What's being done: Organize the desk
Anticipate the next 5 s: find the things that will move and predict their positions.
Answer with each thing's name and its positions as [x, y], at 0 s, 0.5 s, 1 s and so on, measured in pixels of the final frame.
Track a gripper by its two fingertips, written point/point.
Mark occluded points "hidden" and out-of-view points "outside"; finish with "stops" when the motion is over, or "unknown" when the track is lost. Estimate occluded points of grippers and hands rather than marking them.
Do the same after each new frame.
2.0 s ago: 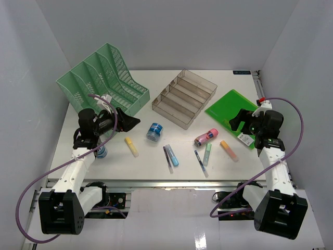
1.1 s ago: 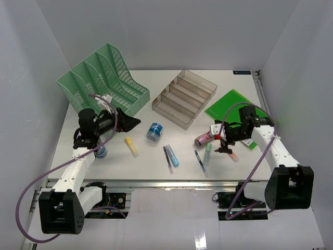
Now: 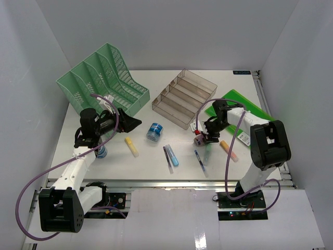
pink-capped tube: [206, 137] [204, 134] [207, 101] [206, 82] [205, 83] [203, 86] stops
robot's left gripper: [132, 120]/[141, 121] [132, 120]/[141, 121] [132, 120]/[141, 122] [135, 122]/[144, 124] [136, 124]/[145, 126] [142, 128]/[152, 130] [142, 130]/[156, 131] [147, 124]/[162, 127] [151, 128]/[163, 133] stops
robot's right gripper: [205, 144]/[201, 134] [204, 139]/[201, 131] [204, 114]/[205, 105] [201, 80]/[207, 75] [199, 80]/[206, 76] [196, 83]/[208, 75] [201, 132]/[207, 120] [209, 134]/[215, 122] stops

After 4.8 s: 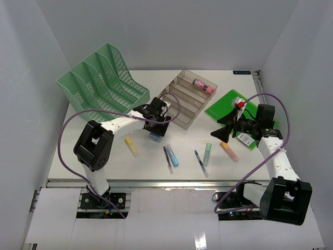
pink-capped tube: [203, 86] [203, 86] [203, 86] [203, 86] [203, 86] [203, 86] [203, 86] [202, 88] [201, 89] [199, 91] [199, 91]
blue jar with blue label: [157, 133] [158, 131] [164, 122] hidden hidden hidden hidden hidden hidden hidden hidden
clear tiered organizer: [185, 99] [185, 99] [185, 99] [185, 99] [185, 99] [185, 99] [184, 99] [183, 101] [182, 103] [181, 105] [181, 106]
robot's left gripper: [152, 130]/[163, 134] [152, 132]/[162, 136] [159, 122]/[170, 126] [189, 82]/[200, 88] [192, 83]/[201, 90] [183, 79]/[193, 85] [177, 78]/[186, 85] [178, 80]/[186, 87] [177, 84]/[185, 91] [175, 86]/[184, 92] [174, 88]/[183, 94]

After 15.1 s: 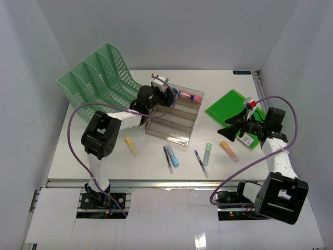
blue jar with white label: hidden hidden hidden [99, 149] [99, 149] [99, 149] [110, 149] [139, 145] [170, 134] [182, 128] [184, 126]
robot's left gripper: [167, 91]/[176, 95] [162, 92]/[175, 97] [129, 112]/[144, 110] [103, 152]/[116, 139] [97, 162]/[108, 148] [94, 155]/[104, 143] [99, 154]/[108, 143] [132, 151]/[137, 145] [167, 139]/[168, 136] [180, 130]/[181, 126] [181, 128]/[182, 124]
robot's right gripper: [218, 130]/[225, 121] [218, 130]/[225, 121] [217, 132]/[223, 122] [216, 132]/[223, 122] [216, 132]/[223, 122] [216, 132]/[223, 122] [214, 136]/[219, 124] [199, 145]/[199, 132] [184, 142]/[185, 125] [180, 138]/[184, 119] [181, 136]/[187, 117]

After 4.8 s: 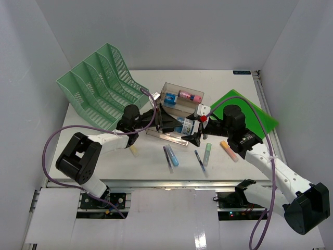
blue jar with white label: [184, 126] [184, 126] [189, 124] [190, 111] [188, 103] [187, 107] stops
robot's left gripper: [181, 128]/[182, 124] [181, 128]/[182, 124] [181, 122]/[184, 118] [151, 115]/[163, 115] [139, 141]/[151, 141] [143, 151]/[153, 148] [160, 160]/[169, 158] [173, 156]/[179, 155] [171, 155]/[180, 153] [169, 156]/[178, 155] [172, 155]/[177, 155]
robot's right gripper: [181, 137]/[185, 118] [182, 134]/[186, 120] [185, 133]/[188, 118] [191, 117]/[196, 106] [186, 107]/[191, 97] [186, 108]/[192, 96] [201, 127]/[208, 114] [213, 133]/[222, 121] stops

